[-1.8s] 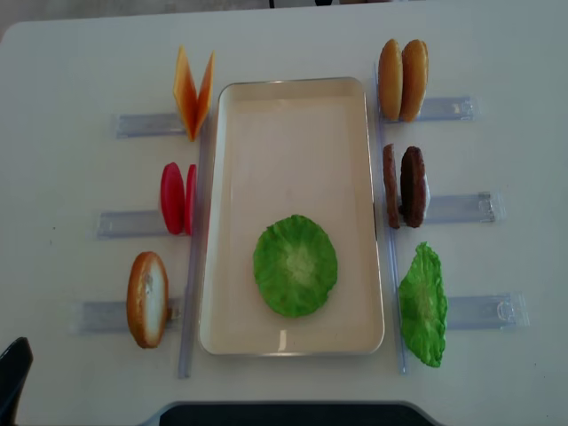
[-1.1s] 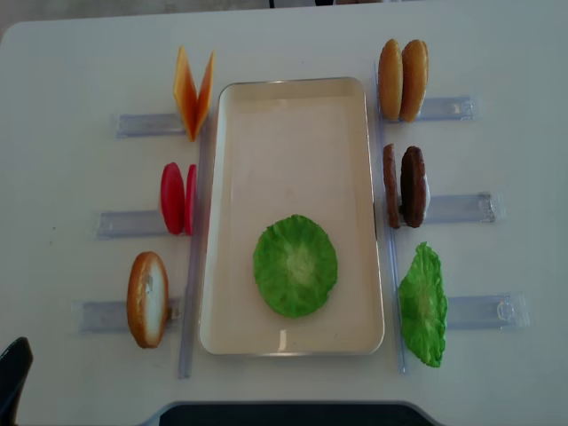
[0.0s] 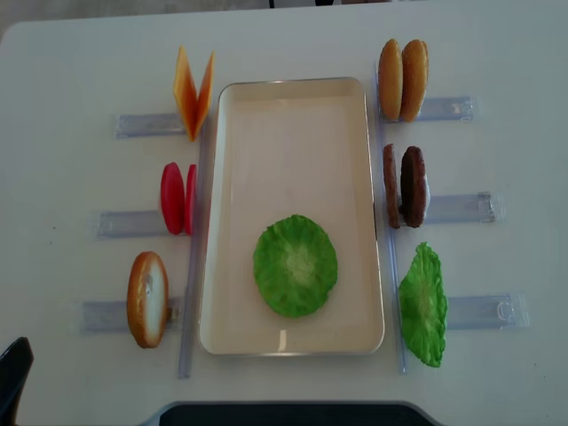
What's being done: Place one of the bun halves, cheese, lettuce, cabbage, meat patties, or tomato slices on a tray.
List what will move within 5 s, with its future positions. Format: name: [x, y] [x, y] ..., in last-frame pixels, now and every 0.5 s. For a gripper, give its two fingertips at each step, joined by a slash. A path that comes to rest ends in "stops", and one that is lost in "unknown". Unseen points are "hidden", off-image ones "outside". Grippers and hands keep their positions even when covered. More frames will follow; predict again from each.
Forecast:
robot's left gripper: outside/[32, 322] outside/[37, 322] outside/[40, 343] outside/[25, 318] outside/[13, 257] outside/[25, 208] outside/[37, 197] outside/[54, 198] [92, 206]/[145, 196] [123, 202]/[175, 188] [145, 193]/[197, 183]

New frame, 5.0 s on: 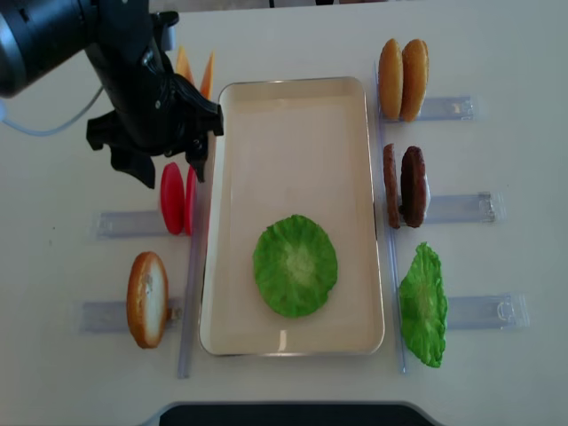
robot's left gripper: [146, 190]/[198, 180] [165, 178]/[215, 170] [164, 206]/[213, 200] [156, 202]/[205, 196] [164, 196]/[213, 191] [168, 196]/[215, 190] [170, 202]/[216, 198] [167, 202]/[211, 199] [174, 198]/[202, 196] [179, 197]/[185, 197] [178, 196]/[182, 196]

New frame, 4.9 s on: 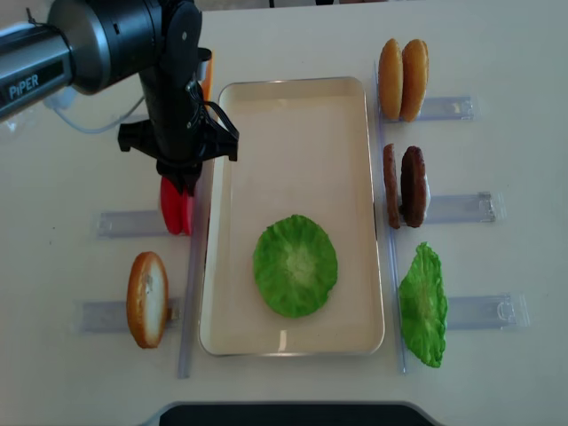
red tomato slice: [187, 200] [180, 184] [175, 177] [181, 197] [162, 244] [193, 270] [227, 273] [263, 259] [272, 251] [282, 245] [295, 259]
robot's left gripper: [178, 197]/[182, 197] [163, 176]/[167, 176] [156, 171]/[160, 170] [170, 190]/[174, 189] [151, 237]/[156, 236] [185, 262]/[189, 261] [225, 265]/[228, 264] [264, 247]/[267, 245] [275, 241]/[277, 239] [281, 236]/[283, 235] [298, 248]/[300, 246]

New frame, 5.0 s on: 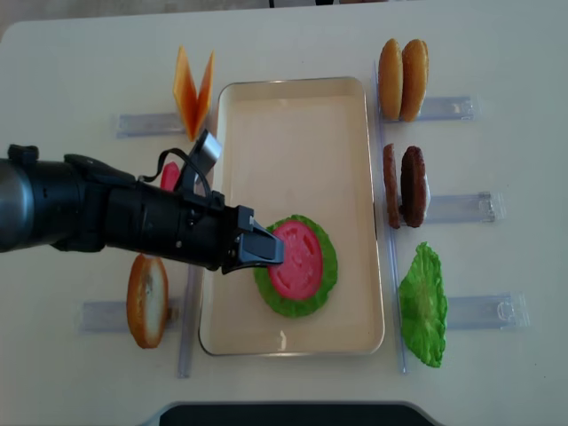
red tomato slice: [295, 260] [293, 249] [296, 247] [302, 250] [304, 250] [301, 248] [299, 246] [296, 248] [293, 253] [291, 258] [289, 262]
robot's left gripper: [298, 248]/[300, 246] [296, 241]/[299, 239] [297, 239]/[300, 237] [302, 236]/[304, 234] [307, 240]/[309, 238] [303, 240]/[306, 238] [301, 240]/[303, 238] [298, 242]/[301, 240] [288, 254]/[309, 238] [283, 259]/[313, 234] [276, 274]/[309, 254]

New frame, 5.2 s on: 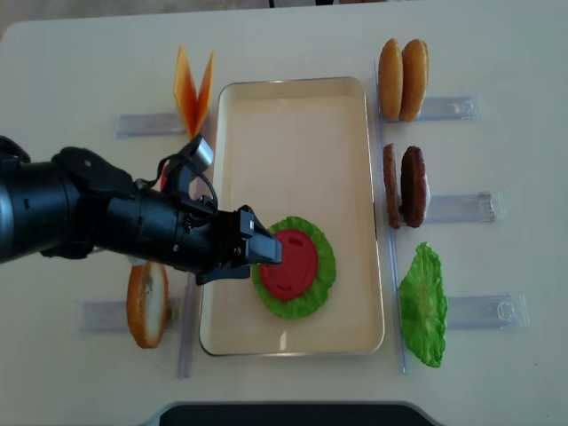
robot's left gripper: [263, 267]/[298, 249] [244, 234]/[282, 216] [210, 184]/[255, 176] [117, 181]/[170, 185] [69, 184]/[125, 185] outside/[49, 179] outside/[30, 175] outside outside outside/[39, 315] outside/[49, 326]

